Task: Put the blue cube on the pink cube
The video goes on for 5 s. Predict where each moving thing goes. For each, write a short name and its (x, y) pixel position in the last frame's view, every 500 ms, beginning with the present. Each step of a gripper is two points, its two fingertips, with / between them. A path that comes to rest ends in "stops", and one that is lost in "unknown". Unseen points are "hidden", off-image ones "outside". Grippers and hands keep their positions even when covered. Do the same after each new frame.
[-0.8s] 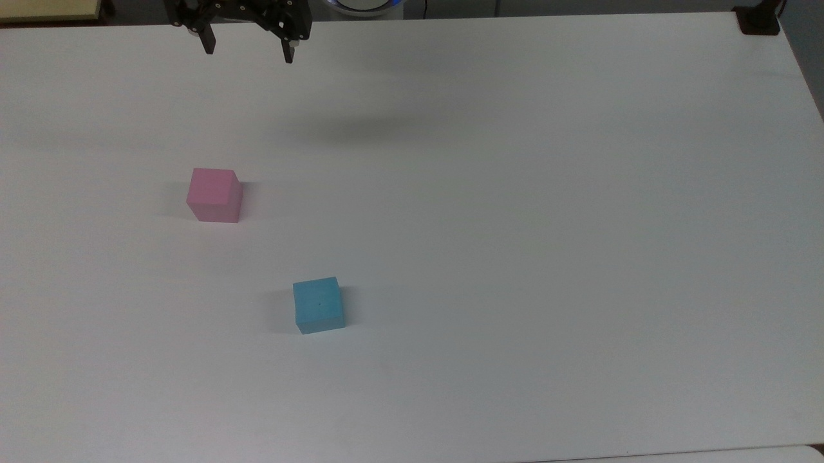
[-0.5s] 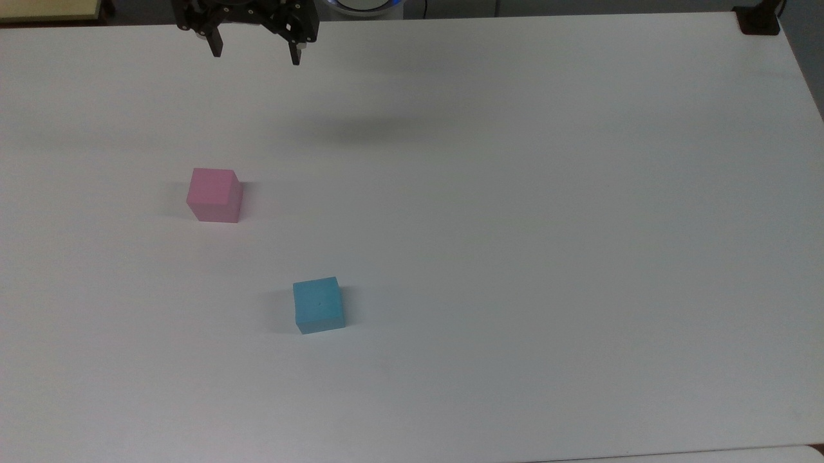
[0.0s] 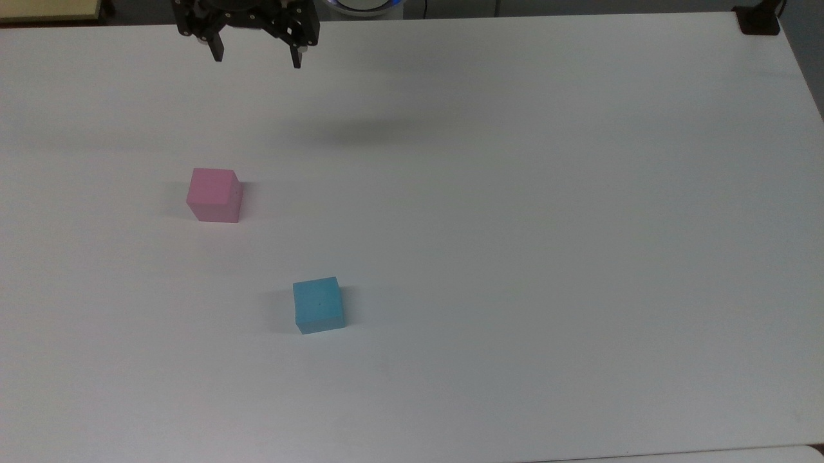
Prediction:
blue cube: (319, 305) (319, 305) (319, 305) (316, 310) (327, 318) (329, 320) (331, 320) (332, 319) (330, 319) (325, 318) (302, 296)
gripper: (223, 57)/(294, 63) (234, 189)/(302, 193) (295, 286)/(357, 285) (286, 306)/(347, 307) (308, 310)/(370, 308) (277, 311)/(341, 312) (283, 312)/(346, 312) (284, 312)/(347, 312) (291, 311)/(352, 311) (303, 315)/(346, 315) (281, 299)/(325, 300)

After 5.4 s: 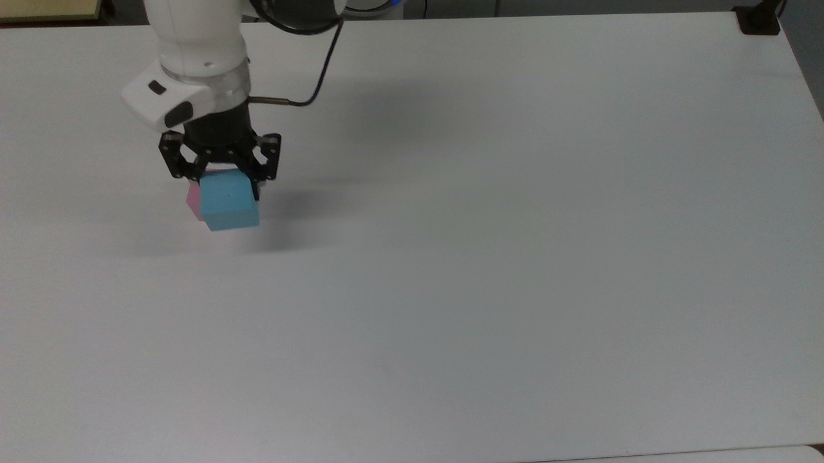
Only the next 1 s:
blue cube: (229, 199) (213, 177) (196, 171)
gripper: (211, 197)/(254, 198) (194, 174)/(233, 173) (177, 167)/(216, 167)

